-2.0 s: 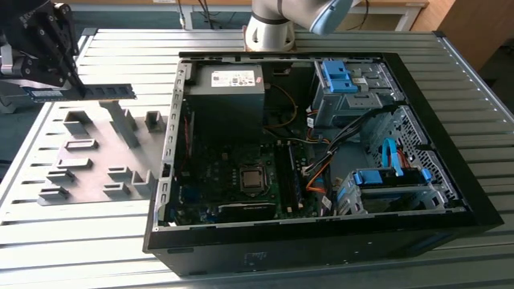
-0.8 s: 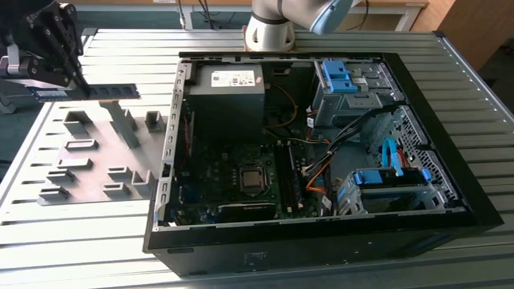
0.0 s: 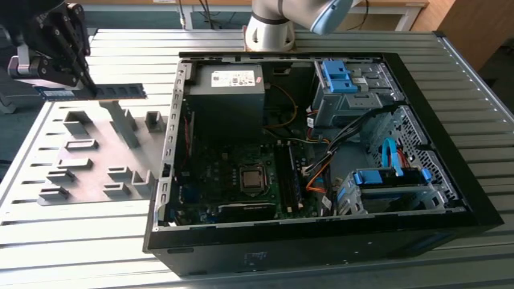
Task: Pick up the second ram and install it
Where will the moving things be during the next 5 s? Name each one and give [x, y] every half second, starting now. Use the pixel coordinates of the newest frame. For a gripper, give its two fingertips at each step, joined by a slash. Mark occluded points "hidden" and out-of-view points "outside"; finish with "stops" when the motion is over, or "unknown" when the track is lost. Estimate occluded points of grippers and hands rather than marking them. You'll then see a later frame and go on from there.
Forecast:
blue RAM stick: [92, 92] [93, 92] [95, 92] [97, 92] [99, 92] [100, 92] [102, 92] [104, 92] stops
gripper: [92, 98]/[91, 101] [94, 98]/[93, 101] [96, 98]/[95, 101] [97, 98]/[96, 100] [99, 98]/[98, 100] [101, 98]/[100, 100] [103, 98]/[102, 100] stops

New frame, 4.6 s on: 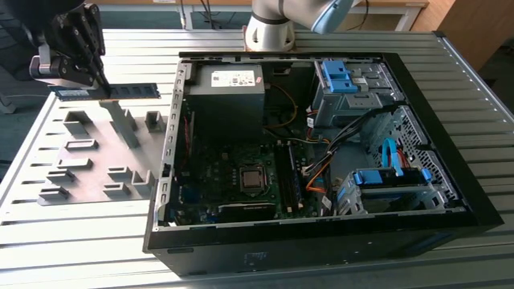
blue RAM stick: [105, 92] [107, 92] [109, 92] [111, 92] [112, 92] [113, 92] [115, 92] [116, 92] [117, 92] [120, 92] [124, 92]
gripper: [106, 98]/[105, 100] [107, 98]/[106, 100] [110, 98]/[109, 100] [111, 98]/[110, 100] [112, 98]/[112, 100] [114, 98]/[113, 100] [115, 98]/[114, 100] [116, 98]/[115, 100] [117, 98]/[116, 100] [120, 98]/[119, 100] [123, 98]/[122, 100]

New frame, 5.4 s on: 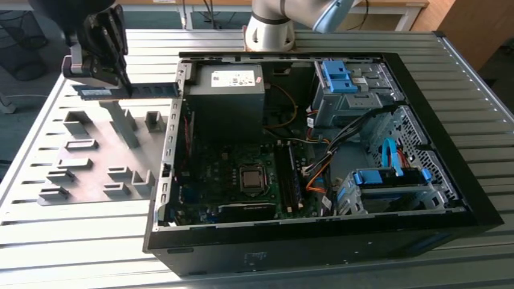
blue RAM stick: [127, 92] [132, 92] [137, 91] [143, 91] [150, 91] [158, 91] [165, 91] [172, 90] [179, 90] [186, 90] [193, 90]
gripper: [127, 98]/[127, 100] [132, 98]/[131, 100] [137, 97]/[136, 100] [142, 97]/[142, 100] [149, 97]/[149, 99] [157, 97]/[157, 99] [164, 97]/[163, 99] [171, 97]/[170, 99] [177, 97]/[177, 99] [184, 97]/[184, 99] [190, 96]/[190, 99]

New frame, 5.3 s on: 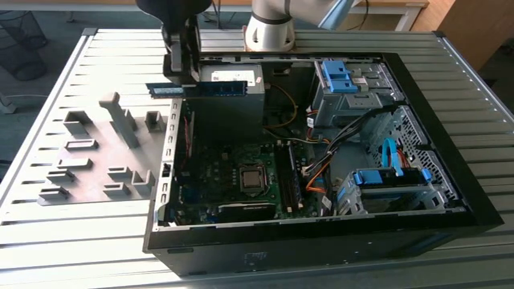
blue RAM stick: [197, 90] [204, 89] [211, 89] [219, 89] [228, 89] [237, 89] [246, 89] [255, 88] [265, 88] [274, 88] [281, 88]
gripper: [195, 96]/[194, 99] [201, 96]/[201, 98] [209, 96]/[208, 98] [216, 96]/[216, 98] [224, 96]/[224, 98] [233, 96]/[233, 98] [242, 95]/[242, 98] [251, 95]/[251, 97] [260, 95]/[260, 97] [269, 95]/[269, 97] [284, 95]/[284, 97]

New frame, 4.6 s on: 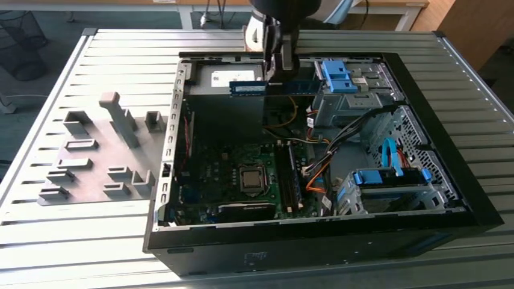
blue RAM stick: [276, 88] [282, 88] [288, 88] [294, 88] [298, 88] [301, 88] stops
gripper: [271, 95]/[271, 97] [285, 95]/[285, 97] [288, 94]/[288, 97] [288, 94]/[289, 97] [291, 94]/[291, 97] [296, 94]/[296, 96] stops

